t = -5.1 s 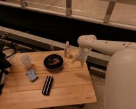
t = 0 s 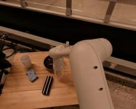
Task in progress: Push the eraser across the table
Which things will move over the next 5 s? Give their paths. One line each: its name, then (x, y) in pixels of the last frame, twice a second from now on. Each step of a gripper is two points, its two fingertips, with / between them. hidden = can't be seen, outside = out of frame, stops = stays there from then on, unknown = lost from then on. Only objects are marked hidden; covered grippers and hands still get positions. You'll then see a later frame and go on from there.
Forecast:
robot's right gripper: (59, 78)/(60, 78) (58, 78)/(59, 78) (57, 80)/(58, 80) (56, 81)/(57, 81) (55, 82)/(56, 82) (54, 84)/(55, 84) (54, 84)/(55, 84) (53, 85)/(54, 85) (53, 86)/(54, 86) (53, 86)/(53, 86) (52, 87)/(53, 87)

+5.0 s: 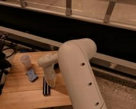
black eraser with white stripes: (47, 86) (45, 86) (43, 87) (41, 87) (40, 88) (38, 88) (36, 89) (35, 89) (33, 90) (32, 90) (30, 92)
robot's right gripper: (52, 87)/(53, 87) (47, 85)/(48, 85) (42, 84)/(43, 84) (43, 85)/(44, 85) (43, 86)/(44, 86) (43, 87)/(44, 86) (41, 87)/(42, 86) (38, 87)/(39, 86) (37, 88)/(38, 87) (36, 89)/(37, 89) (35, 91)/(36, 90)

